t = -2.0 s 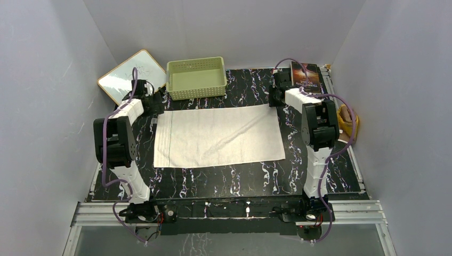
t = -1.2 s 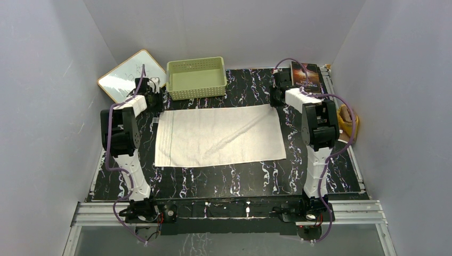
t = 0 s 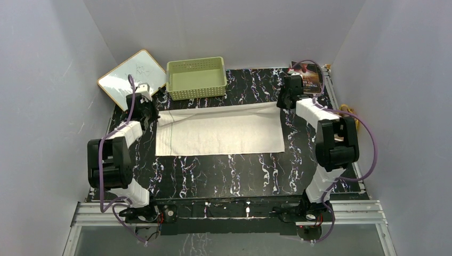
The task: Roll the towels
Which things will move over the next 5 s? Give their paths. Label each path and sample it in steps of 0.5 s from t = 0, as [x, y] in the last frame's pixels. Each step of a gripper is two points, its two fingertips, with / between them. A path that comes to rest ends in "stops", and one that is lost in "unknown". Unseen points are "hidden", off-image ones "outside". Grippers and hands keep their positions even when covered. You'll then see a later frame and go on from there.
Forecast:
white towel: [220, 130] [223, 134] [226, 137] [229, 141] stops
robot's left gripper: [156, 111]/[157, 111] [151, 118]/[152, 118] [153, 133]/[156, 132] [142, 137]/[157, 129] [158, 136]/[169, 131] [163, 145]/[172, 140] [167, 148]/[170, 147] [161, 149]/[169, 145] [163, 148]/[167, 146] [164, 147]/[165, 146] [162, 139]/[163, 139]
robot's right gripper: [280, 104]/[281, 104] [283, 117]/[284, 117] [285, 122]/[287, 122] [291, 121]/[293, 122] [282, 118]/[302, 125] [283, 118]/[303, 126] [282, 119]/[301, 128] [280, 121]/[299, 129] [279, 122]/[298, 130] [279, 127]/[298, 136] [284, 139]/[295, 145]

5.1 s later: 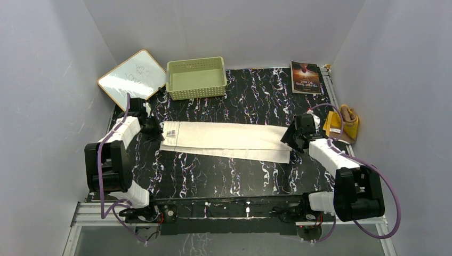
white towel: [227, 141] [227, 141] [227, 141] [226, 141] [224, 141] [224, 141] [224, 141] [216, 141] [209, 140] [215, 139] [225, 139]
robot's left gripper: [162, 139]/[163, 139] [162, 139]/[163, 139] [162, 140]/[163, 140] [160, 136]/[161, 136] [159, 138]/[159, 138] [155, 143]/[165, 138] [156, 141]/[165, 137] [162, 138]/[163, 137] [143, 137]/[144, 137] [162, 117]/[162, 117] [213, 121]/[214, 121]
robot's right gripper: [284, 141]/[294, 146] [288, 146]/[295, 150] [291, 147]/[292, 148] [291, 144]/[292, 145] [289, 151]/[290, 152] [283, 157]/[292, 164] [281, 137]/[290, 144] [281, 136]/[290, 141] [281, 134]/[290, 140] [281, 128]/[289, 134] [281, 126]/[290, 131]

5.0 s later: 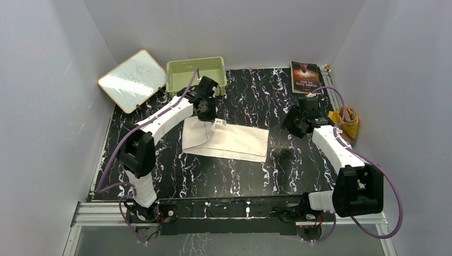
white towel: [225, 139] [230, 140] [234, 141] [235, 140] [236, 139] [237, 139] [239, 138] [239, 136] [236, 131] [234, 126] [234, 126]
robot's left gripper: [213, 121]/[214, 121] [234, 130]/[235, 130] [249, 128]/[250, 129] [255, 137]/[256, 137] [243, 137]/[258, 139] [215, 123]/[217, 123] [209, 139]/[209, 138] [218, 147]/[219, 147] [209, 133]/[221, 127] [187, 124]/[200, 117] [188, 137]/[200, 131]
robot's right gripper: [281, 126]/[290, 131] [281, 126]/[290, 131] [281, 126]/[290, 131] [281, 127]/[290, 132] [279, 126]/[290, 131] [253, 134]/[254, 134] [262, 142]/[263, 143] [246, 111]/[247, 112] [230, 99]/[247, 99] [222, 161]/[231, 141] [221, 159]/[225, 147]

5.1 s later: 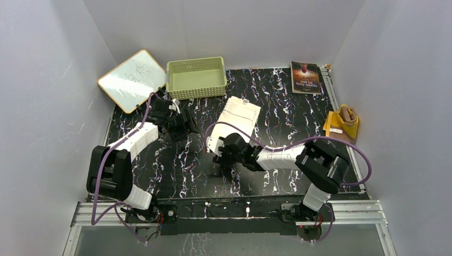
white towel: [234, 126] [234, 126] [229, 136] [227, 138] [226, 138] [226, 139] [227, 139] [227, 138] [227, 138] [226, 136] [225, 132]
robot's left gripper: [187, 138]/[200, 131] [186, 140]/[200, 134] [185, 145]/[198, 139] [189, 143]/[201, 137] [189, 138]/[202, 132] [195, 136]/[203, 131] [214, 140]/[215, 140] stops
robot's right gripper: [222, 158]/[225, 147] [224, 150]/[226, 145] [220, 160]/[220, 159] [218, 149]/[219, 148] [216, 154]/[216, 154] [219, 151]/[220, 151] [220, 151]/[221, 151] [221, 151]/[221, 151] [220, 150]/[221, 150] [218, 145]/[224, 145] [221, 131]/[222, 131]

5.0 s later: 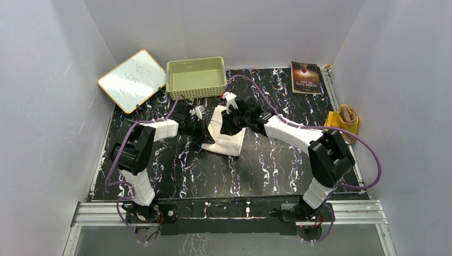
white towel: [225, 132] [225, 132] [225, 131] [226, 130] [226, 130] [224, 131] [219, 140] [220, 139] [221, 137] stops
robot's left gripper: [213, 142]/[214, 142] [213, 142]/[214, 142] [213, 142]/[213, 142] [213, 142]/[213, 141] [213, 142]/[213, 141] [206, 138]/[209, 137] [193, 127]/[201, 124] [195, 132]/[203, 129] [203, 134]/[211, 130] [209, 138]/[216, 134] [211, 137]/[217, 134]
robot's right gripper: [220, 132]/[221, 132] [227, 148]/[227, 148] [223, 147]/[233, 138] [217, 155]/[223, 143] [220, 155]/[223, 147] [218, 150]/[219, 149] [213, 152]/[213, 151] [211, 151]/[212, 151] [215, 149]/[216, 149] [216, 147]/[217, 148] [220, 136]/[226, 136]

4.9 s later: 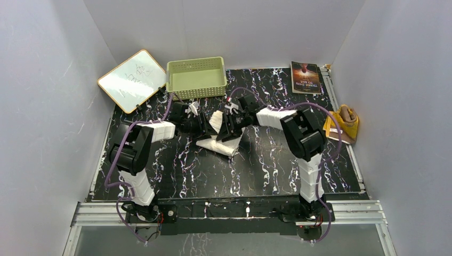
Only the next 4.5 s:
white towel: [221, 136] [222, 135] [222, 133] [222, 133] [224, 131] [227, 128] stops
robot's left gripper: [211, 137]/[217, 134] [213, 137]/[219, 134] [213, 137]/[219, 134] [213, 137]/[219, 134] [199, 124]/[207, 120] [199, 129]/[207, 126] [213, 131]/[220, 127] stops
robot's right gripper: [217, 139]/[222, 140] [215, 145]/[222, 137] [216, 151]/[220, 144] [218, 148]/[221, 143] [221, 145]/[222, 144] [225, 139]/[227, 138] [225, 137]/[226, 138] [226, 137]/[227, 138] [224, 135]/[230, 135] [224, 137]/[232, 131]

